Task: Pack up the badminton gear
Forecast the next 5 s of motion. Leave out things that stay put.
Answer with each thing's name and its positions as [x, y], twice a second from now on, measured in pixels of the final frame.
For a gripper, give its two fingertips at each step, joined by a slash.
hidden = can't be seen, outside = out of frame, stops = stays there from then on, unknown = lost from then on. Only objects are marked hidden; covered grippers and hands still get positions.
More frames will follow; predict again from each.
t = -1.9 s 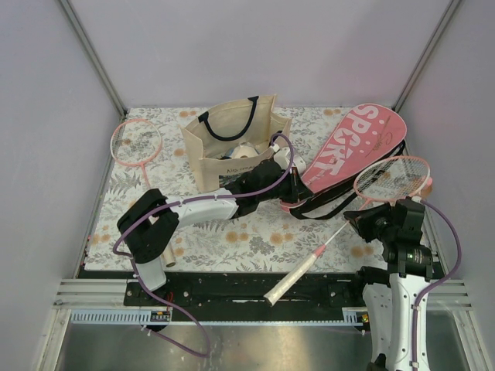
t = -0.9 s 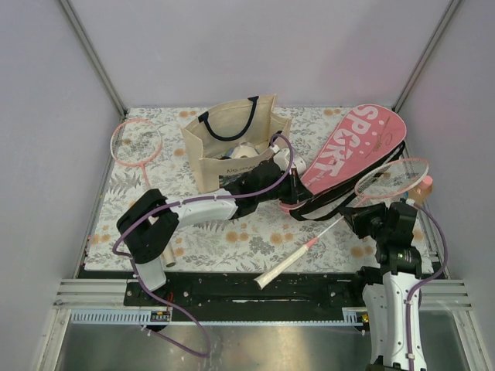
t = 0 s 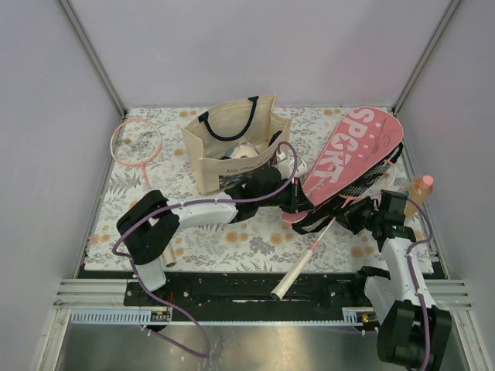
pink badminton racket: [343, 209] [344, 206] [346, 196] [346, 186] [347, 179] [351, 181] [351, 183] [352, 184] [350, 184] stops
pink racket cover: [351, 161] [345, 163] [342, 166] [341, 165] [345, 159] [354, 155] [353, 154] [355, 153] [353, 155] [351, 160] [349, 166]
pink-capped drink bottle: [418, 195] [418, 195] [418, 195] [419, 190] [422, 190] [420, 203] [409, 211] [409, 211] [409, 211] hidden hidden
robot's left gripper: [314, 208]/[314, 208] [315, 216]/[315, 216] [311, 222]/[311, 222] [311, 222]/[311, 222] [311, 227]/[311, 227] [304, 229]/[305, 230] [309, 200]/[315, 205] [306, 207]/[314, 214] [309, 206]/[309, 206] [311, 210]/[311, 210] [307, 218]/[307, 218]
robot's right gripper: [331, 213]/[331, 213] [335, 206]/[335, 206] [338, 197]/[338, 197] [338, 189]/[338, 189] [342, 178]/[342, 178] [344, 176]/[344, 176] [341, 181]/[341, 181] [341, 182]/[341, 182] [340, 182]/[340, 182] [336, 187]/[336, 187] [341, 178]/[341, 178]

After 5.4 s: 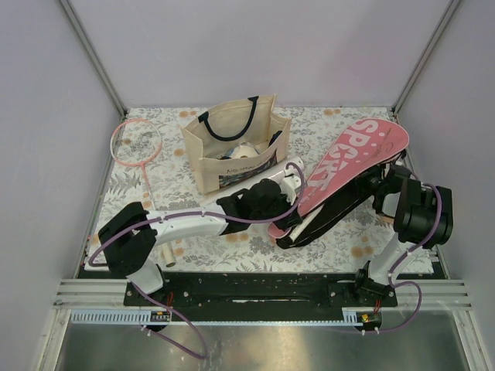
pink badminton racket: [145, 175] [145, 175] [145, 175] [145, 175] [145, 175] [145, 175] [145, 175] [145, 175] [145, 175] [145, 171] [145, 164]
robot's left gripper: [302, 221]/[302, 221] [300, 225]/[300, 225] [301, 230]/[301, 230] [299, 226]/[304, 229] [280, 189]/[305, 202] [161, 155]/[190, 149] [132, 193]/[151, 182] [141, 187]/[154, 179] [146, 194]/[155, 188] [154, 192]/[155, 192] [153, 183]/[154, 183]
robot's right gripper: [342, 171]/[342, 171] [333, 165]/[334, 167] [338, 175]/[341, 186] [356, 187]/[362, 198] [349, 177]/[357, 187] [334, 179]/[343, 184] [334, 181]/[342, 185] [334, 182]/[343, 186] [334, 180]/[342, 185] [334, 181]/[342, 185] [312, 193]/[320, 194]

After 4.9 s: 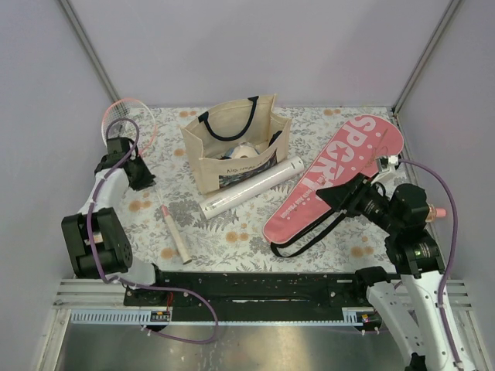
pink badminton racket: [145, 165] [146, 158] [148, 152] [152, 151] [147, 154] [179, 115] [229, 95] [318, 94] [357, 125] [358, 138] [362, 151]
robot's left gripper: [153, 184]/[154, 183] [161, 185]/[161, 185] [165, 184]/[165, 183] [169, 183]/[169, 183] [167, 184]/[177, 176] [177, 165]/[192, 162] [212, 171]/[226, 175] [252, 183]/[266, 198] [283, 193]/[295, 209] [309, 221]/[320, 240] [310, 235]/[323, 251]
robot's right gripper: [317, 190]/[325, 192] [247, 215]/[258, 212] [189, 217]/[204, 208] [175, 224]/[187, 217] [183, 217]/[187, 215] [219, 167]/[222, 167] [259, 158]/[261, 159] [321, 158]/[323, 160] [343, 182]/[346, 184] [340, 185]/[342, 188] [337, 194]/[339, 198]

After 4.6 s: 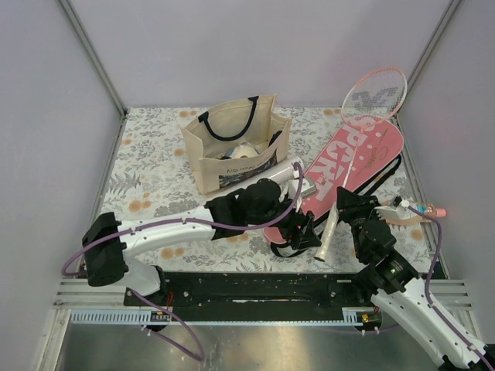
pink badminton racket: [358, 141] [363, 155] [364, 160] [368, 176] [367, 175] [358, 164] [371, 175] [376, 184] [376, 185] [380, 186] [384, 193]
pink racket cover: [339, 174] [339, 174] [339, 174] [339, 174] [339, 174] [339, 174] [339, 174] [339, 173] [339, 171] [344, 166] [346, 164]
robot's left gripper: [310, 225]/[321, 243] [311, 236]/[323, 251] [312, 246]/[319, 254] [304, 247]/[310, 253] [294, 238]/[300, 243] [286, 230]/[298, 241] [280, 218]/[293, 233] [290, 224]/[300, 239] [298, 231]/[298, 231] [296, 210]/[296, 210] [299, 207]/[299, 207]
robot's right gripper: [340, 187]/[342, 190] [337, 196]/[339, 199] [333, 201]/[335, 204] [328, 203]/[333, 210] [322, 200]/[326, 206] [325, 199]/[326, 200] [336, 214]/[338, 216] [343, 225]/[345, 226] [343, 225]/[344, 227] [349, 225]/[350, 227] [350, 230]/[352, 232]

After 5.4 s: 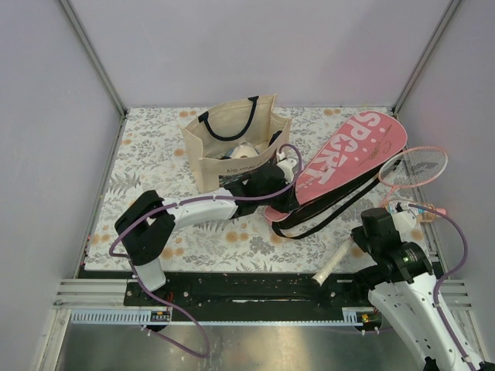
pink badminton racket: [387, 196] [385, 196] [371, 195] [358, 197] [342, 196] [328, 194] [328, 190] stops
pink racket cover: [346, 164] [346, 164] [341, 162] [337, 161] [325, 160] [323, 162] [323, 163] [322, 165] stops
white shuttlecock tube: [249, 189] [249, 189] [248, 190] [246, 192] [239, 196] stops
robot's left gripper: [298, 205]/[298, 205] [299, 205]/[299, 205] [304, 206]/[304, 206] [305, 210]/[305, 210] [305, 215]/[305, 215] [304, 219]/[304, 219] [297, 217]/[303, 223] [293, 219]/[305, 230] [292, 224]/[306, 237] [299, 230]/[299, 230] [298, 230]/[298, 230]
robot's right gripper: [355, 231]/[357, 233] [354, 229]/[355, 231] [340, 226]/[342, 228] [328, 234]/[329, 235] [319, 235]/[321, 237] [313, 234]/[315, 235] [310, 222]/[312, 223] [309, 224]/[311, 225] [309, 224]/[310, 225] [308, 225]/[309, 226] [309, 217]/[310, 218]

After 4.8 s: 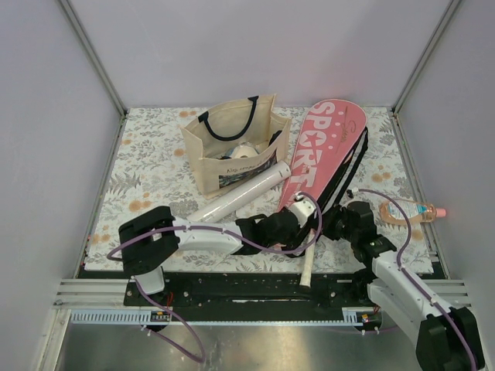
pink badminton racket: [328, 189] [326, 182] [324, 179] hidden hidden hidden hidden hidden hidden hidden hidden
robot's left gripper: [299, 229]/[299, 229] [295, 233]/[295, 233] [299, 234]/[299, 234] [303, 239]/[303, 239] [304, 244]/[304, 244] [302, 246]/[308, 252] [295, 237]/[304, 246] [275, 240]/[288, 248] [274, 244]/[287, 252] [277, 245]/[290, 253] [269, 231]/[284, 241]
robot's right gripper: [309, 223]/[311, 224] [310, 205]/[311, 206] [312, 192]/[313, 193] [313, 188]/[316, 193] [321, 192]/[329, 200] [321, 200]/[331, 210] [314, 207]/[322, 216] [302, 231]/[311, 241] [299, 233]/[303, 238] [304, 228]/[310, 236] [329, 190]/[343, 203]

